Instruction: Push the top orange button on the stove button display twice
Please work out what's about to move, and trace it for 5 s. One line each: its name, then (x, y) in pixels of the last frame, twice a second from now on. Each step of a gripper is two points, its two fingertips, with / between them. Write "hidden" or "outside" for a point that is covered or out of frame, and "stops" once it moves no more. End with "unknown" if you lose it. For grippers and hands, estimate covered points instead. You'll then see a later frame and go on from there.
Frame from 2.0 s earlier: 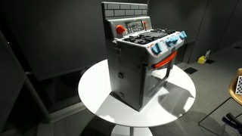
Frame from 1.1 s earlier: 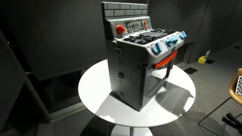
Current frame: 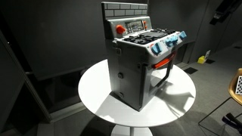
black robot gripper: (212, 24)/(220, 22) (190, 20)/(199, 17) (182, 21)/(191, 18) (176, 21)/(185, 18) (170, 20)/(179, 18) (163, 20)/(172, 18) (157, 21)/(166, 20) (152, 22)/(161, 21) (149, 23)/(159, 22) (147, 24)/(157, 22) (146, 25)/(155, 23)

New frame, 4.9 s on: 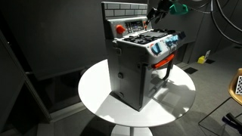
black robot gripper: (146, 25)/(155, 23) (146, 25)/(155, 23) (147, 24)/(156, 22) (148, 22)/(157, 21) (148, 22)/(158, 21) (148, 23)/(157, 22) (147, 23)/(156, 22) (146, 24)/(155, 23) (146, 25)/(155, 23) (148, 24)/(158, 22) (156, 21)/(165, 21)

